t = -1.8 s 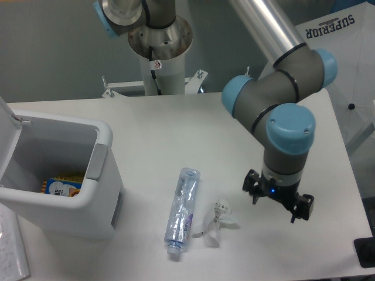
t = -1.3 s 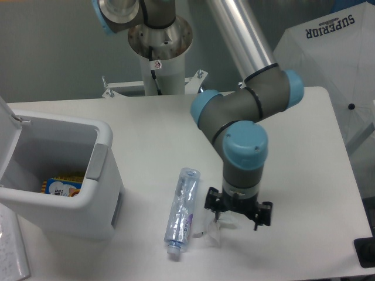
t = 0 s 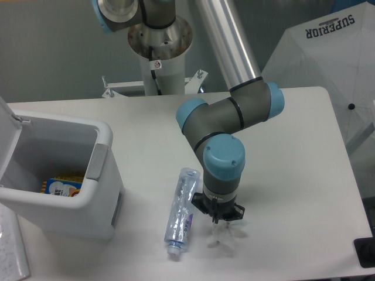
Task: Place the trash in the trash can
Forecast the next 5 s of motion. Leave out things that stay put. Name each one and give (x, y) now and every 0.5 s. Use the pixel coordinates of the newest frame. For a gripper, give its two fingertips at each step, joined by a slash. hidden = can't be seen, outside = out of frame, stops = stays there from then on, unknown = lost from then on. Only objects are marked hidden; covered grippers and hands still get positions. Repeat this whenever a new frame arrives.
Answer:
crumpled white wrapper: (224, 232) (227, 242) (204, 233) (143, 199) (81, 164) (63, 169) (77, 184) hidden hidden hidden hidden
gripper: (216, 220)/(216, 220) (216, 226)/(216, 226) (191, 213)/(191, 213) (131, 173)/(131, 173) (70, 134)/(70, 134) (49, 136)/(32, 125) (92, 143)/(47, 118) (182, 202)/(138, 186) (211, 247)/(172, 240) (204, 257)/(167, 252) (199, 255)/(165, 249)

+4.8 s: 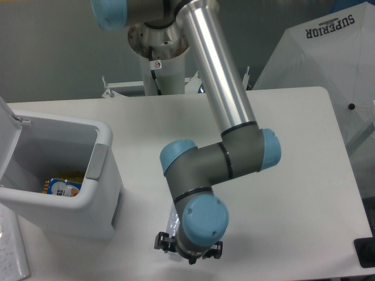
clear plastic bottle: (182, 211) (182, 211) (182, 211) (181, 212) (180, 217) (169, 222) (131, 207) (79, 175) (38, 152) (52, 160) (66, 161)
gripper: (204, 255)/(169, 250) (192, 256)/(159, 249) (183, 253)/(165, 249) (177, 251)/(172, 250) (175, 257)/(170, 256) (177, 268)/(170, 266) (120, 229)/(111, 225) (55, 182)/(45, 176) outside (9, 171)/outside (65, 179)/(22, 141)

